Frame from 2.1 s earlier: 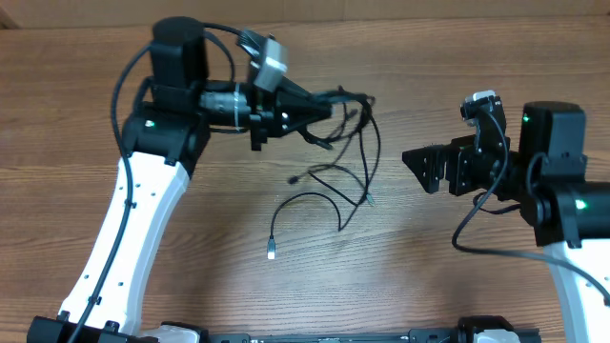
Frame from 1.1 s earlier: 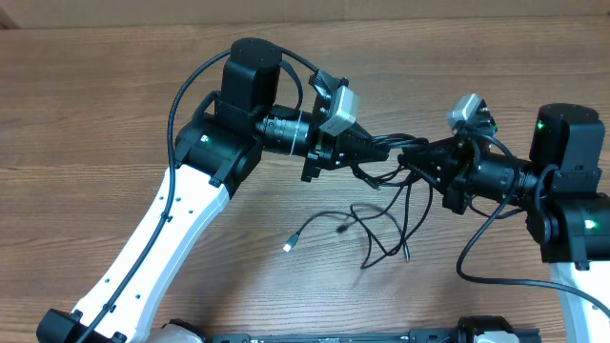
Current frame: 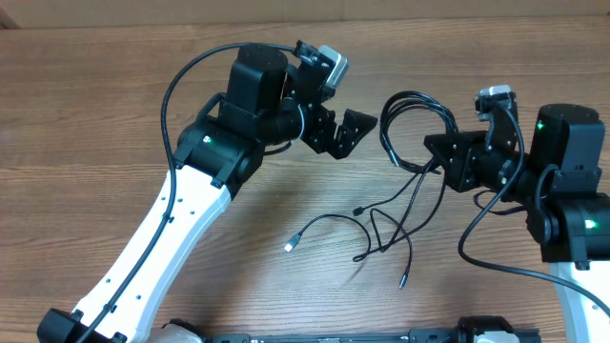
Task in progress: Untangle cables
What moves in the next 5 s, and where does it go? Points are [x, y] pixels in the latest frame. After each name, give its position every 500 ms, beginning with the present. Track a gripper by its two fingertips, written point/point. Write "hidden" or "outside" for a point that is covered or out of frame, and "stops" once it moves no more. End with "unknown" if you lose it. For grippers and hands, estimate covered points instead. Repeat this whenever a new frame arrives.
black cable with USB-A and blue-silver plugs: [384, 185] [381, 184] [378, 184] [378, 185] [378, 185] [378, 185] [378, 185] [374, 187] [372, 190] stops
black cable with small silver plugs: [410, 173] [406, 173] [402, 173] [401, 175] [402, 175] [402, 175] [401, 175] [396, 179] [393, 184] [391, 189] [389, 191]
black cable with black plugs: [411, 146] [406, 144] [400, 143] [398, 145] [401, 145] [401, 145] [400, 145] [394, 149] [391, 155] [388, 161] [389, 161]
robot's left gripper: [335, 93]/[375, 121] [338, 90]/[378, 118] [308, 91]/[356, 108] [276, 100]/[327, 112] [277, 99]/[324, 122] [317, 102]/[357, 132] [333, 107]/[367, 140] [325, 102]/[363, 131] [313, 92]/[355, 118] [260, 98]/[311, 114] [310, 124]/[352, 143]
robot's right gripper: [429, 141]/[429, 141] [419, 144]/[419, 144] [418, 146]/[418, 146] [418, 148]/[418, 148] [420, 147]/[420, 147] [420, 147]/[420, 147] [418, 148]/[418, 148] [412, 151]/[412, 151] [406, 160]/[406, 160] [406, 163]/[406, 163] [418, 151]/[419, 151]

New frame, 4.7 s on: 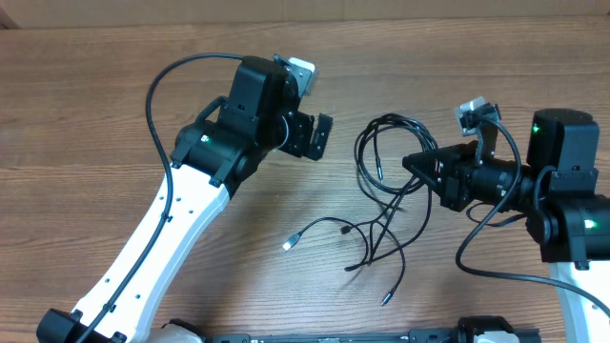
black cable with USB-A and blue-silver plugs: [370, 194] [370, 188] [371, 182] [365, 183] [359, 185] [352, 187] [355, 189] [360, 191] [365, 192] stops
black cable with small silver plugs: [390, 191] [389, 190] [388, 189] [383, 191] [376, 194] [370, 198] [373, 198] [379, 198] [385, 198] [391, 196] [393, 192]
black cable with black plugs: [387, 164] [390, 159] [393, 153] [388, 154] [381, 157] [374, 160] [378, 162] [386, 165] [393, 168] [399, 167] [399, 165]
robot's left gripper: [283, 109]/[331, 127] [322, 126]/[363, 139] [351, 123]/[379, 134] [386, 136]/[386, 136] [377, 134]/[377, 134] [382, 140]/[383, 140] [410, 149]/[410, 149] [410, 148]/[411, 148] [415, 148]/[415, 148] [410, 142]/[410, 142] [399, 133]/[399, 133]
robot's right gripper: [409, 161]/[409, 161] [419, 149]/[419, 149] [411, 147]/[411, 147] [406, 150]/[407, 150] [410, 152]/[450, 159] [413, 159]/[444, 156] [413, 158]/[430, 154] [421, 156]/[424, 155] [422, 156]/[422, 156] [466, 168]/[466, 168] [475, 179]/[477, 180]

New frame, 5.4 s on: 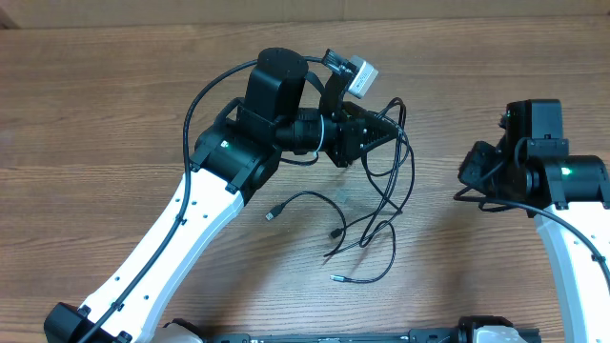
black cable with USB-A and blue-silver plugs: [356, 191] [356, 191] [357, 190] [358, 190] [361, 191] [348, 188] [327, 180] [325, 182] [346, 199] [374, 190] [414, 163]
black cable with small silver plugs: [381, 189] [381, 190] [384, 188] [388, 187] [389, 186] [368, 167] [338, 142] [335, 147] [372, 174] [387, 157] [355, 122]
black cable with black plugs: [384, 162] [384, 163] [388, 158] [393, 155] [393, 151] [361, 134] [318, 111] [319, 114] [372, 143] [386, 127] [330, 113]
robot's left gripper: [394, 131]/[394, 131] [393, 133]/[393, 133] [400, 132]/[400, 132] [411, 138]/[411, 138] [409, 138]/[409, 138] [354, 104]/[354, 104] [304, 77]/[304, 77] [320, 87]/[320, 88] [396, 133]/[396, 133] [396, 107]/[396, 107] [295, 69]/[295, 70]
robot's right gripper: [464, 170]/[477, 177] [413, 150]/[443, 151] [416, 154]/[449, 153] [415, 152]/[448, 152] [423, 155]/[459, 161] [447, 160]/[496, 176] [475, 157]/[521, 180] [400, 163]/[431, 154] [377, 138]/[404, 129] [429, 135]/[474, 149] [478, 138]/[523, 162]

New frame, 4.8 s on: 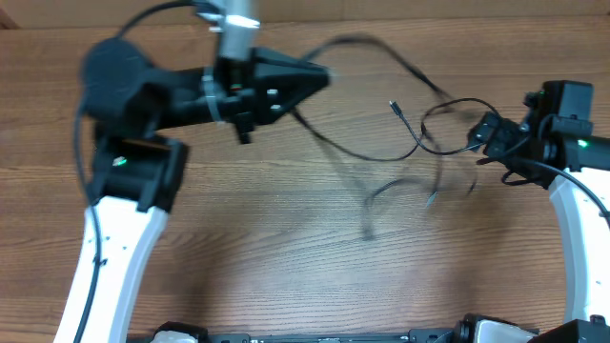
black cable with USB-A and blue-silver plugs: [431, 151] [390, 183] [386, 183] [379, 186] [376, 187] [376, 187] [376, 187] [376, 187] [376, 189] [375, 194] [375, 195]
black cable with small silver plugs: [381, 114] [315, 133] [338, 140] [306, 190] [294, 210] [294, 210] [294, 210] [294, 210] [294, 211] [294, 216] [294, 219]
black cable with black plugs: [367, 103] [274, 129] [305, 122] [276, 175] [264, 196] stops
robot's left gripper: [324, 76]/[324, 76] [294, 71]/[294, 71] [292, 76]/[293, 77] [243, 105]/[282, 106] [222, 118]/[267, 114] stops
robot's right gripper: [473, 137]/[518, 160] [478, 139]/[523, 163] [470, 139]/[514, 159] [466, 137]/[509, 157] [419, 144]/[460, 151] [362, 176]/[400, 172] [336, 197]/[370, 184] [333, 192]/[363, 180] [326, 193]/[355, 178] [311, 196]/[333, 181] [324, 197]/[327, 195]

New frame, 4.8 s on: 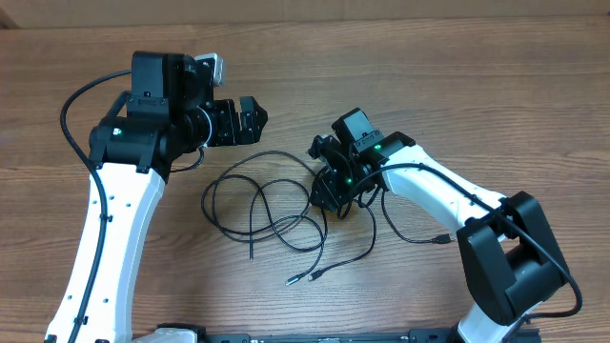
black cable with USB-A and blue-silver plugs: [375, 195] [376, 195] [374, 171] [361, 132] [403, 68] hidden [597, 200] [596, 204] [594, 212] [593, 215] [597, 208]
black cable with small silver plugs: [294, 218] [294, 219] [292, 204] [293, 208] stops
robot's right gripper: [315, 201]/[332, 189] [333, 205]/[333, 205] [327, 112]/[327, 112] [350, 49]/[350, 49] outside outside outside outside outside outside outside

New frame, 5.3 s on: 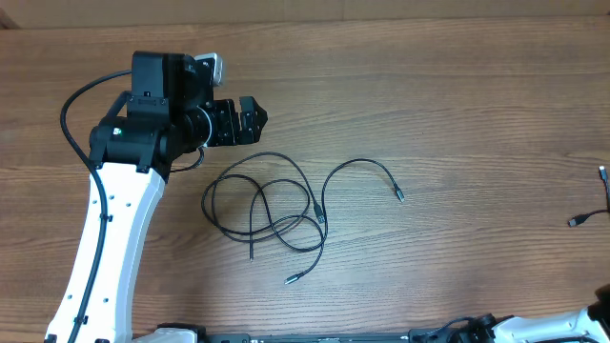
black cable with small silver plugs: [294, 210] [294, 210] [294, 210] [294, 210] [294, 210] [294, 210] [294, 210] [294, 210] [295, 209] [297, 199] [297, 185]
robot's left gripper: [219, 121]/[265, 116] [219, 121]/[265, 116] [219, 120]/[265, 116] [176, 144]/[228, 142] [139, 145]/[194, 140] stops
robot's right gripper: outside [558, 105]/[584, 138] [409, 114]/[445, 127] [333, 152]/[372, 153] [295, 192]/[332, 190] [257, 222]/[293, 206] [252, 213]/[287, 195] [257, 225]/[287, 210] [262, 225]/[266, 223] [296, 195]/[296, 195] [291, 109]/[291, 109]

